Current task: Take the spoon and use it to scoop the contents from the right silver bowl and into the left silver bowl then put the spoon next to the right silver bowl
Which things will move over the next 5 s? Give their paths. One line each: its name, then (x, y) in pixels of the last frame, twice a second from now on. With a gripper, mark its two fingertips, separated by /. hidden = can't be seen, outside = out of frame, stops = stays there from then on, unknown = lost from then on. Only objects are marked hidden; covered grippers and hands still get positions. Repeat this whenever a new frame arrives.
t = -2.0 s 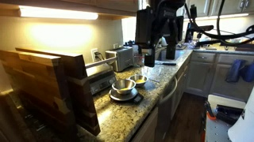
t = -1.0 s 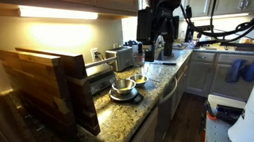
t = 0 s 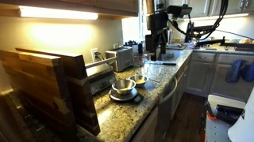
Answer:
gripper: (162, 54)/(154, 60) (163, 53)/(155, 59) (163, 52)/(157, 58) (159, 59)/(154, 64) (159, 60)/(153, 65) (158, 58)/(153, 63) (154, 63)/(150, 68) (151, 67)/(147, 72) (149, 69)/(145, 74) (149, 70)/(145, 75) (147, 71)/(143, 76)

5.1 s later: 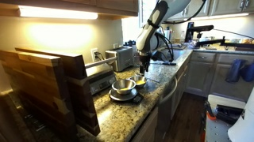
metal spoon: (147, 78) (147, 78) (147, 78) (147, 78) (147, 78) (147, 78) (147, 78) (147, 78) (149, 74) (150, 70) (151, 69)
gripper: (147, 71)/(143, 76) (146, 72)/(143, 77) (146, 69)/(143, 74) (150, 71)/(146, 76) (150, 74)/(145, 80) (148, 76)/(145, 79) (146, 77)/(145, 78) (146, 77)/(145, 78) (148, 74)/(147, 74) (149, 69)/(149, 69) (149, 69)/(149, 70)

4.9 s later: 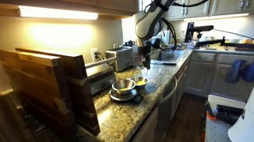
metal spoon: (150, 68) (151, 71) (151, 71) (148, 74) (147, 74) (149, 71) (150, 74) (150, 74) (150, 77) (149, 79) (149, 79)
gripper: (149, 69)/(148, 69) (149, 72)/(149, 73) (149, 72)/(149, 73) (147, 75)/(147, 76) (146, 76)/(147, 76) (148, 72)/(148, 73) (150, 74)/(150, 75) (150, 75)/(151, 75) (148, 76)/(149, 76) (143, 79)/(144, 80) (134, 77)/(134, 78)

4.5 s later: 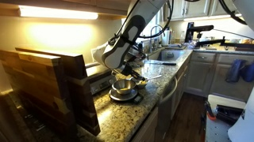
gripper: (144, 79)/(144, 80) (134, 78)/(134, 78) (135, 74)/(136, 76) (135, 72)/(137, 76) (137, 72)/(140, 78) (139, 74)/(140, 79) (140, 77)/(141, 81) (142, 79)/(143, 83) stops

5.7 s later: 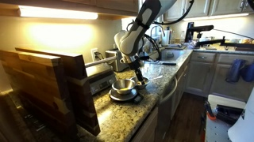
metal spoon: (149, 80) (149, 80) (149, 80) (149, 80) (148, 79) (147, 78) (146, 76) (148, 73) (148, 70) (146, 71) (143, 73)
gripper: (142, 79)/(144, 84) (144, 81)/(144, 83) (144, 82)/(144, 84) (144, 83)/(144, 84) (144, 83)/(144, 84) (143, 82)/(143, 83) (142, 79)/(142, 80) (146, 75)/(146, 76) (148, 72)/(148, 72) (146, 72)/(147, 73) (144, 75)/(145, 75)

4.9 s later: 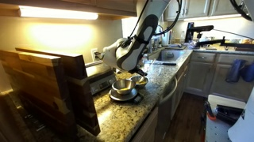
metal spoon: (144, 72) (141, 75) (143, 73) (142, 74) (141, 74) (140, 76) (140, 77) (140, 77) (141, 75) (142, 74) (142, 71)
gripper: (145, 74)/(146, 74) (142, 75)/(143, 75) (144, 74)/(145, 74) (144, 74)/(144, 74) (142, 75)/(143, 76) (141, 77)/(142, 77) (140, 80)/(141, 80) (140, 80)/(140, 80) (141, 77)/(141, 78) (141, 75)/(141, 75) (140, 73)/(141, 73)

